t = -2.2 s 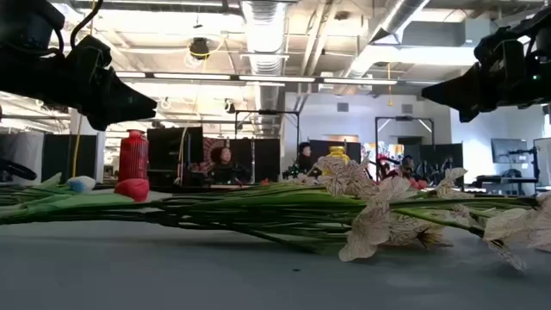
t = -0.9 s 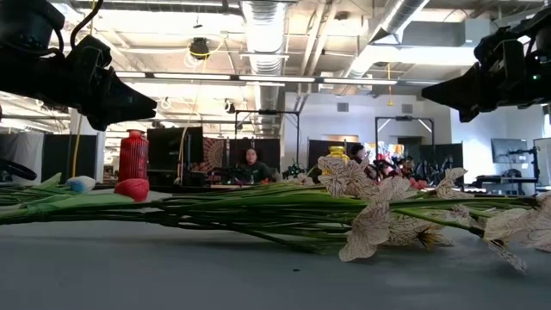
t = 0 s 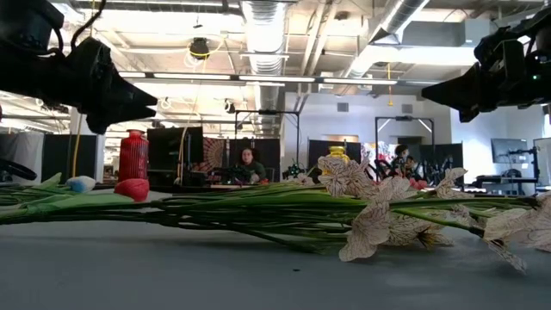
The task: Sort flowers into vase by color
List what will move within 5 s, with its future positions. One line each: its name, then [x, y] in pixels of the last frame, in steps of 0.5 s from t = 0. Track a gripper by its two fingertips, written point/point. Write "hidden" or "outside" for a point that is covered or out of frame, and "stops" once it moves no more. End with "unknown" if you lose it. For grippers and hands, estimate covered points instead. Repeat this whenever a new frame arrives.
red tulip: [433, 192] [433, 192] [433, 192] [433, 192] [433, 192] [433, 192] [433, 192] [433, 192] [424, 183] [393, 142] [336, 68]
robot's left gripper: [154, 116]/[155, 106] [160, 85]/[160, 73] [189, 56]/[192, 50] [220, 77]/[222, 75] [218, 85]/[217, 81] [219, 83]/[218, 79] [220, 81]/[219, 77] [219, 82]/[219, 77] [219, 82]/[219, 77] [219, 84]/[218, 79] [222, 77]/[220, 71]
robot's right gripper: [421, 97]/[421, 98] [422, 64]/[421, 65] [411, 75]/[411, 78] [448, 133]/[450, 135] [461, 172]/[469, 173] [477, 193]/[483, 192] [489, 205]/[495, 203] [486, 208]/[493, 206] [486, 203]/[486, 203] [435, 140]/[435, 140] [340, 82]/[341, 82]

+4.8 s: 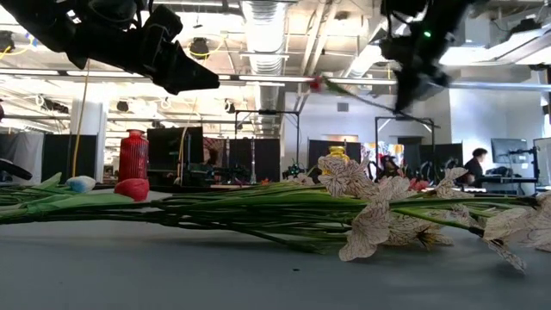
red tulip: [367, 101] [290, 19] [252, 37] [238, 41] [238, 38] [238, 38] [236, 37] [195, 35] [143, 36] [139, 42] [139, 48]
robot's left gripper: [219, 85]/[218, 80] [242, 52]/[238, 43] [253, 54]/[251, 43] [253, 57]/[251, 45] [253, 63]/[251, 51] [251, 56]/[251, 55] [249, 54]/[249, 54] [204, 59]/[204, 59] [149, 67]/[149, 67] [142, 74]/[142, 74] [141, 80]/[141, 80]
robot's right gripper: [388, 111]/[388, 112] [295, 46]/[295, 47] [259, 72]/[260, 73] [243, 82]/[243, 83] [244, 78]/[244, 79] [244, 76]/[244, 77] [243, 75]/[246, 82] [248, 92]/[254, 103] stops

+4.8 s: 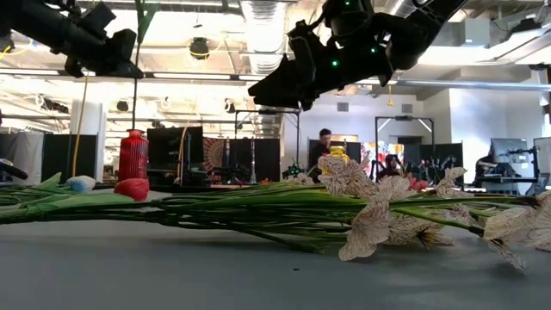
red tulip: [139, 46] [139, 53] [146, 76] [148, 89] [146, 98] [142, 112] stops
robot's left gripper: [142, 78]/[142, 78] [141, 81]/[141, 81] [146, 98]/[146, 98] [146, 117]/[146, 117] [141, 122]/[144, 122] [131, 127]/[141, 126] [132, 103]/[140, 95] [122, 104]/[124, 89] [42, 131]/[46, 112] [20, 164]/[30, 143] outside/[1, 201]
robot's right gripper: [248, 93]/[253, 102] [248, 93]/[253, 102] [249, 97]/[255, 106] [255, 112]/[261, 119] [256, 112]/[261, 120] [256, 112]/[261, 120] [256, 112]/[261, 119] [256, 112]/[261, 120] [256, 112]/[261, 120] [256, 114]/[261, 122] [263, 127]/[266, 133]

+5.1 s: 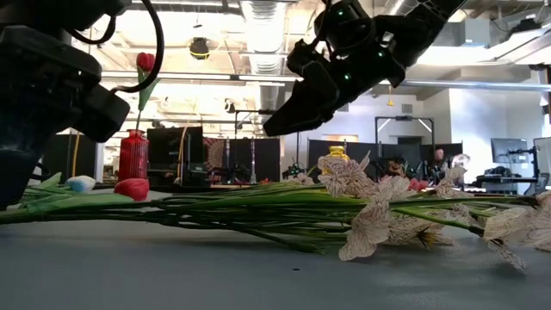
red tulip: [71, 203] [83, 204] [91, 205] [138, 147] [173, 53] [175, 12] [170, 9] [164, 18] [161, 28] [157, 26] [154, 29]
bunch of white veined flowers: [306, 215] [315, 216] [327, 217] [332, 217] stops
robot's left gripper: outside/[5, 204] [35, 214]/[47, 205] [30, 231]/[35, 228] [96, 171]/[96, 171] [179, 34]/[179, 34] [169, 15]/[169, 15] [173, 2]/[173, 2] [163, 27]/[163, 27] [161, 35]/[161, 35] [161, 39]/[161, 39] [155, 41]/[155, 41]
robot's right gripper: [265, 130]/[267, 136] [267, 133]/[269, 139] [271, 139]/[273, 144] [273, 141]/[274, 146] [272, 140]/[274, 146] [272, 140]/[274, 146] [272, 140]/[274, 146] [273, 141]/[275, 147] [275, 144]/[277, 150] [277, 145]/[278, 151] [279, 147]/[280, 153]

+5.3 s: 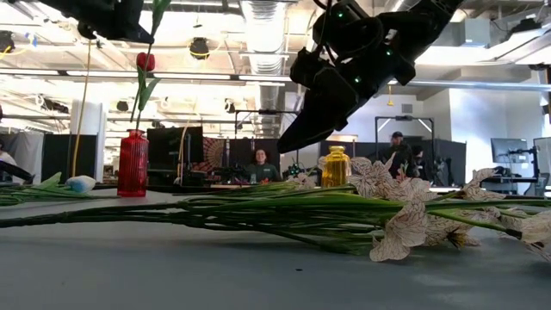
red tulip: [153, 34] [157, 39] [158, 42] [156, 54] [152, 73] [149, 82] [147, 91] [146, 97] stops
robot's left gripper: [154, 43]/[154, 43] [155, 47]/[155, 47] [158, 51]/[158, 51] [157, 67]/[157, 67] [151, 79]/[151, 79] [141, 96]/[141, 96] [140, 105]/[140, 105] [135, 109]/[140, 109] [127, 101]/[134, 100] [126, 104]/[131, 98] [119, 107]/[120, 100]
robot's right gripper: [279, 147]/[280, 153] [279, 147]/[280, 153] [279, 147]/[280, 153] [281, 149]/[282, 155] [282, 150]/[282, 155] [281, 149]/[281, 155] [281, 149]/[281, 155] [281, 149]/[281, 155] [280, 148]/[280, 153] [274, 140]/[278, 151] [284, 134]/[289, 155]

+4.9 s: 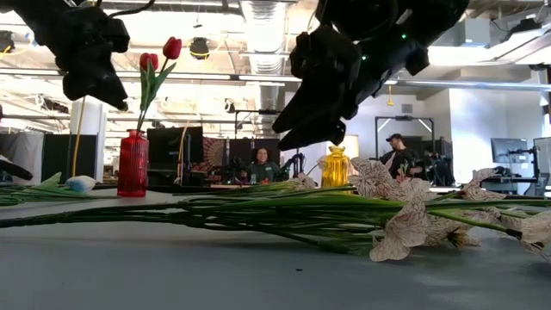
pink flower sprig: [455, 192] [455, 192] [455, 192] [455, 192] [455, 192] [447, 181] [407, 118] [357, 43] [321, 11] [267, 2] [215, 3]
robot's left gripper: [121, 107]/[123, 99] [122, 98]/[118, 90] [124, 98]/[120, 91] [126, 99]/[122, 92] [126, 99]/[123, 92] [125, 100]/[122, 93] [122, 98]/[117, 90] [121, 97]/[115, 89] [122, 78]/[117, 69] [132, 37]/[128, 26] [129, 33]/[122, 22]
robot's right gripper: [277, 132]/[282, 150] [356, 170]/[364, 186] [453, 173]/[471, 168] [472, 203]/[492, 196] [481, 212]/[491, 207] [489, 188]/[489, 188] [433, 126]/[433, 126] [374, 61]/[374, 61] [325, 25]/[325, 26] outside outside

